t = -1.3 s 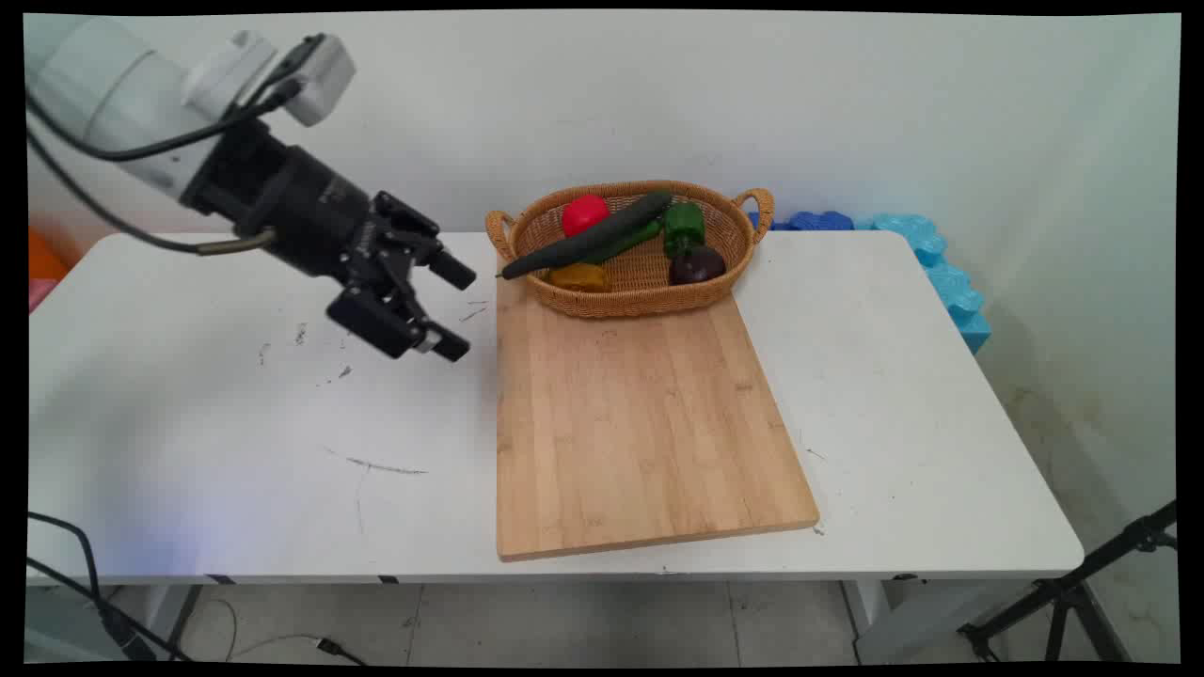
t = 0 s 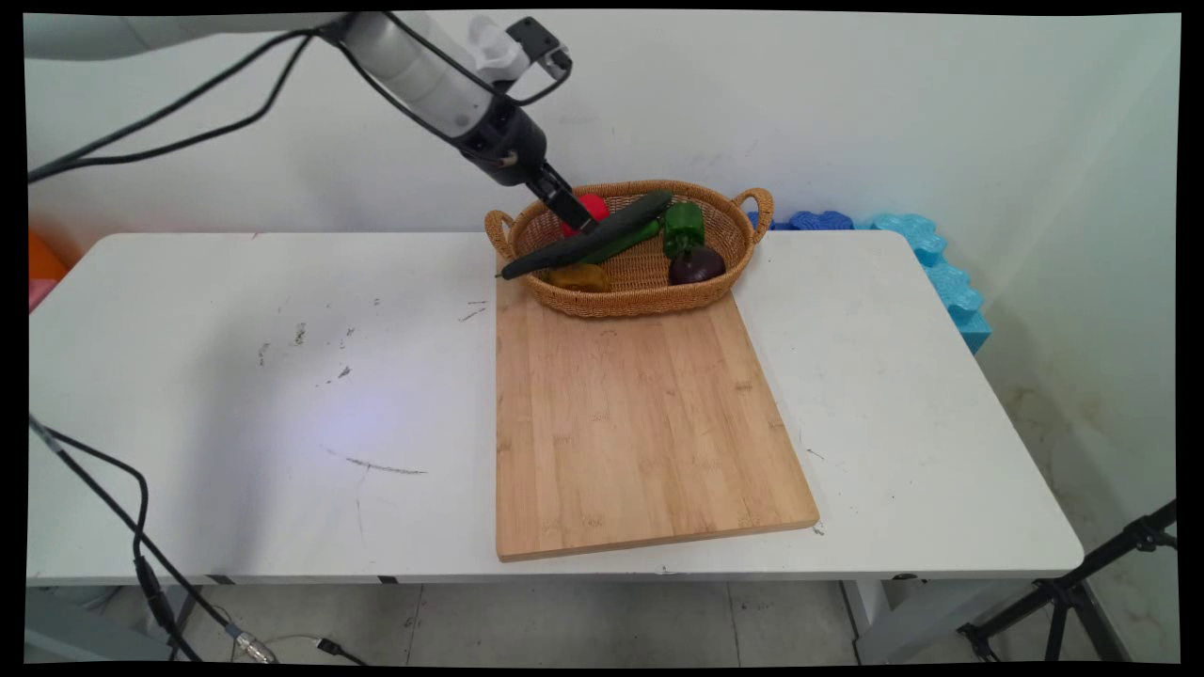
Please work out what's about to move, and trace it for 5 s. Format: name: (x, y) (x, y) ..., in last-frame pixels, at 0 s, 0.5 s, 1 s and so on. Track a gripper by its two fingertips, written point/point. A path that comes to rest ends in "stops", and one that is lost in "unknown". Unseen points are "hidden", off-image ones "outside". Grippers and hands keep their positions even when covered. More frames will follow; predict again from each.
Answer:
dark green cucumber: (589, 237) (589, 237) (589, 237) (589, 237) (590, 237) (598, 210) (605, 179) (595, 182) (573, 228) (575, 282) (580, 335)
black robot gripper: (593, 231)/(598, 218) (597, 237)/(601, 222) (602, 243)/(604, 226) (602, 250)/(602, 229) (599, 248)/(597, 233) (604, 222)/(602, 207) (609, 191)/(608, 176) (597, 197)/(597, 182) (568, 245)/(570, 232) (567, 299)/(569, 285) (571, 352)/(573, 337)

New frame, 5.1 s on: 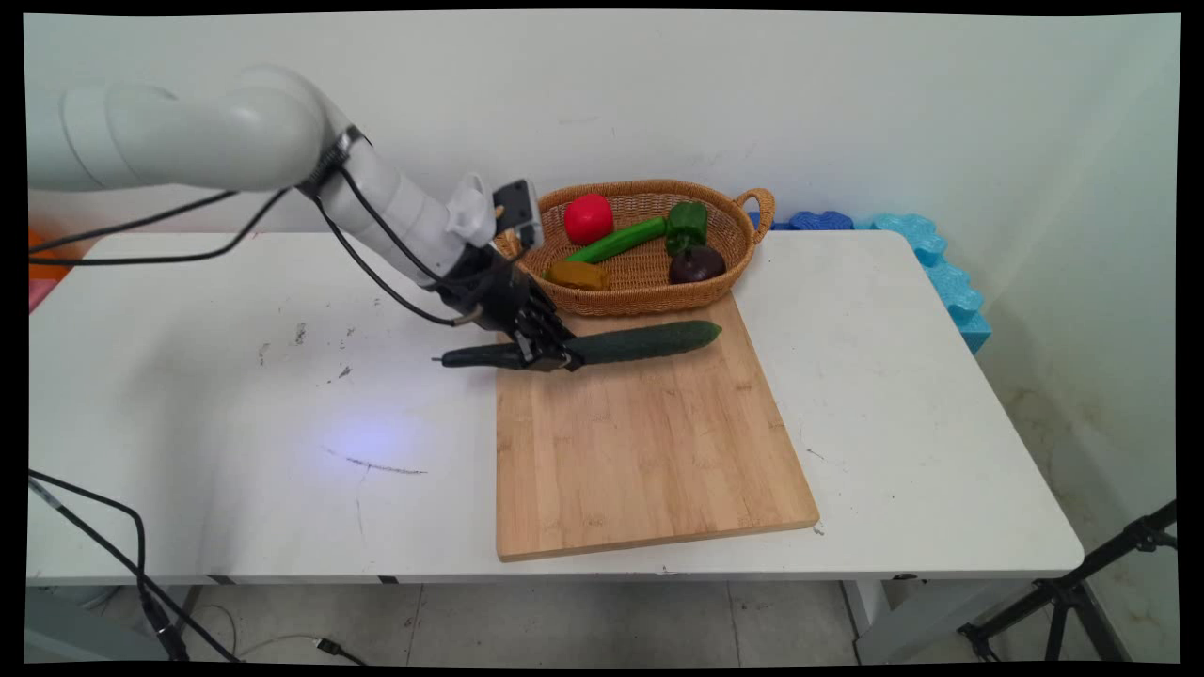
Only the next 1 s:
dark green cucumber: (581, 350) (597, 360) (606, 361)
black robot gripper: (572, 367)/(574, 352) (588, 379)/(590, 362) (604, 388)/(599, 348)

